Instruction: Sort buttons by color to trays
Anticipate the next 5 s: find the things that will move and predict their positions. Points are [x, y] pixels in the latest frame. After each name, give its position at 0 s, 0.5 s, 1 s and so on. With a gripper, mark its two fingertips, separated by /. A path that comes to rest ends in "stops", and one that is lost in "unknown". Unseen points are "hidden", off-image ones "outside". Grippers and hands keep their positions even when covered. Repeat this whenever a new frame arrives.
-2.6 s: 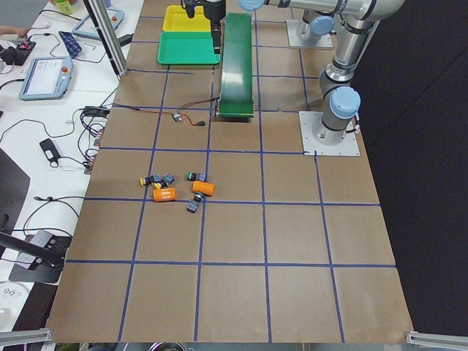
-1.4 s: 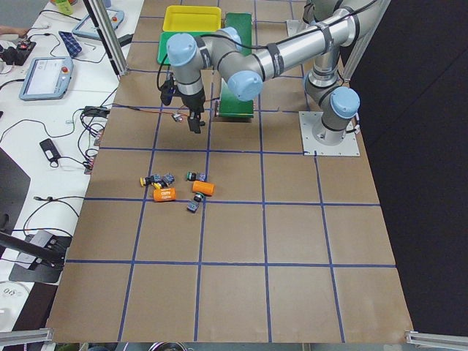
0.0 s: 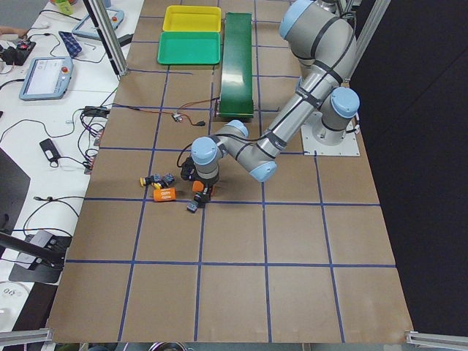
plain orange cylinder: [203, 188] [203, 187] [201, 169] [211, 137] [228, 99] [234, 97] [239, 95] [239, 92] [239, 89] [238, 87] [238, 85]
robot's left gripper: [209, 198]/[215, 179] [211, 196]/[215, 185] [209, 188]/[212, 179] [212, 139]/[218, 130] [232, 108]/[240, 102] [240, 101]/[248, 96] [238, 102]/[250, 95] [222, 106]/[236, 95] [199, 136]/[206, 119] [193, 169]/[196, 152] [194, 184]/[198, 167]

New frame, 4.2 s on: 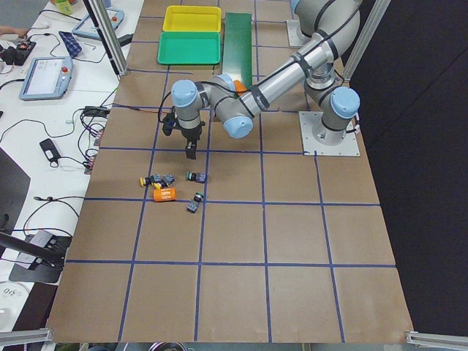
plain orange cylinder: [238, 88] [238, 86] [238, 85] hidden hidden hidden [238, 74] [238, 72] [238, 71] [238, 69] [238, 66]
green push button: [196, 176] [196, 176] [198, 169] [204, 149] [210, 129] [223, 107] [233, 90] hidden hidden [233, 89] [233, 88]
robot's left gripper: [194, 156]/[198, 139] [193, 179]/[196, 161] [196, 185]/[200, 169] [202, 173]/[203, 165] [214, 130]/[213, 123] [229, 102]/[225, 97] [237, 95]/[231, 91] [230, 106]/[218, 95] [213, 154]/[206, 137] [195, 187]/[192, 168] [193, 207]/[192, 187]

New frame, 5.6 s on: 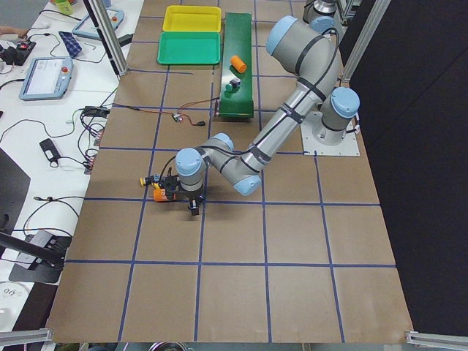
plain orange cylinder: [238, 64] [238, 62] [238, 60] [238, 58] [238, 56] [237, 55] [237, 53] [236, 51] [236, 49] [236, 47] [236, 45]
green push button: [233, 85] [233, 82] [233, 80] [233, 78] [233, 75] [233, 74] [233, 72] [233, 70] [233, 68] [233, 65] [233, 63]
green push button: [195, 203] [202, 199] [205, 190] [213, 155] [222, 113] [227, 96] [229, 95] hidden hidden [230, 87] [230, 85]
robot's left gripper: [196, 212]/[195, 193] [202, 205]/[201, 194] [206, 197]/[204, 186] [209, 163]/[205, 153] [222, 119]/[216, 111] [231, 100]/[226, 93] [229, 103]/[222, 92] [209, 135]/[204, 120] [186, 182]/[186, 163] [173, 203]/[176, 184] [170, 207]/[171, 187]
robot's right gripper: outside outside outside outside outside outside outside outside outside outside [232, 9]/outside

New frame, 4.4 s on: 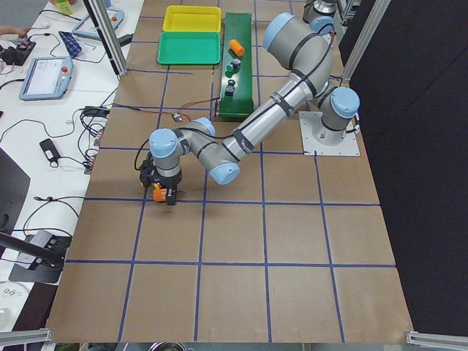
plain orange cylinder: [236, 48] [236, 46] [236, 44] [236, 42] [236, 40] hidden hidden hidden hidden [237, 30] [237, 29]
orange cylinder with white print: [165, 195] [164, 196] [164, 197] [176, 178] [200, 138] [217, 114] [226, 102] [232, 95] [232, 93] [232, 91] [232, 89]
green push button: [233, 66] [233, 63] [233, 61] [233, 59] hidden hidden hidden hidden hidden [233, 46] [233, 45]
green push button: [230, 88] [230, 85] [230, 83] [230, 81] [230, 79] hidden hidden hidden hidden [231, 67] [231, 65]
robot's left gripper: [174, 202]/[177, 182] [170, 206]/[172, 186] [171, 206]/[171, 190] [180, 188]/[181, 178] [207, 139]/[205, 131] [230, 106]/[226, 100] [238, 97]/[232, 92] [237, 97]/[228, 91] [221, 118]/[210, 106] [186, 162]/[183, 145] [170, 184]/[170, 166]
robot's right gripper: outside [231, 5]/outside [233, 19]/[237, 8] [234, 26]/[234, 16] [241, 26]/[233, 17] [247, 22]/[233, 15] [247, 16]/[231, 12] [248, 22]/[233, 18] [245, 27]/[229, 23] [247, 29]/[231, 28] [248, 32]/[232, 30]

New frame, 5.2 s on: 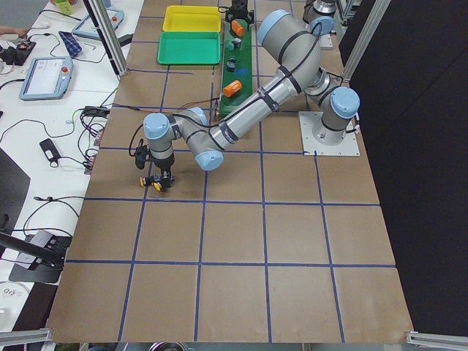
plain orange cylinder: [237, 28] [237, 27] [237, 26] [237, 24] [236, 23] [236, 21] [236, 18] [236, 16] [236, 15] hidden hidden
orange cylinder with white print: [232, 88] [232, 86] [232, 84] [233, 82] [234, 79] [235, 78] [237, 77] [237, 75] [236, 72] [236, 70] [237, 67]
green push button: [233, 44] [234, 42] [234, 41] hidden hidden hidden [208, 46] stops
green push button: [231, 64] [231, 62] [231, 61] hidden hidden hidden hidden hidden [232, 47] [232, 45] [232, 43]
yellow push button: [164, 181] [164, 182] [172, 172] [196, 142] [219, 112] [226, 103] [230, 98] [232, 93] [233, 89] stops
robot's left gripper: [169, 186]/[169, 168] [167, 188]/[167, 171] [167, 184]/[168, 175] [187, 154]/[186, 145] [223, 116]/[217, 109] [237, 99]/[229, 94] [235, 100]/[222, 91] [212, 130]/[203, 115] [171, 162]/[170, 145] [155, 185]/[158, 166] [153, 189]/[156, 171]
robot's right gripper: [247, 32]/[232, 31] [245, 34]/[230, 32] [245, 36]/[230, 33] [244, 38]/[231, 36] [240, 38]/[233, 36] [225, 33]/[218, 31] [214, 30]/[207, 30] [221, 30]/[207, 29] [234, 30]/[220, 30] [242, 35]/[227, 34] [242, 36]/[227, 35]

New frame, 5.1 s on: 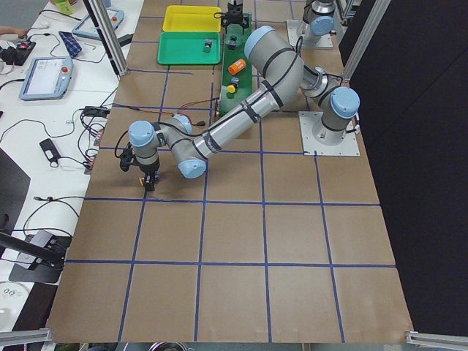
orange cylinder with white print: [237, 67] [237, 64] [237, 62] [237, 60] hidden hidden hidden hidden hidden hidden [238, 44]
green push button: [232, 42] [232, 40] [232, 38] [233, 35] [221, 35] [210, 35] [199, 34] stops
yellow push button: [233, 86] [233, 83] [233, 80] [233, 78] [232, 75] [232, 73] [232, 70] hidden [233, 65] [233, 63] [233, 61]
yellow push button: [150, 179] [150, 179] [150, 179] [150, 179] [172, 152] [195, 125] [217, 97] [229, 97] [230, 97] [231, 94] [231, 91]
robot's left gripper: [153, 189]/[156, 171] [153, 188]/[155, 170] [152, 185]/[154, 167] [154, 186]/[156, 170] [158, 179]/[159, 170] [189, 133]/[186, 126] [222, 101]/[216, 96] [234, 97]/[228, 93] [230, 95]/[218, 86] [212, 72]/[207, 58] [215, 62]/[214, 47]
robot's right gripper: [242, 36]/[227, 35] [242, 37]/[227, 35] [242, 37]/[227, 36] [237, 38]/[230, 37] [223, 33]/[217, 32] [202, 25]/[195, 24] [204, 25]/[192, 23] [215, 23]/[199, 21] [235, 24]/[220, 24] [246, 28]/[231, 27] [247, 30]/[232, 28]

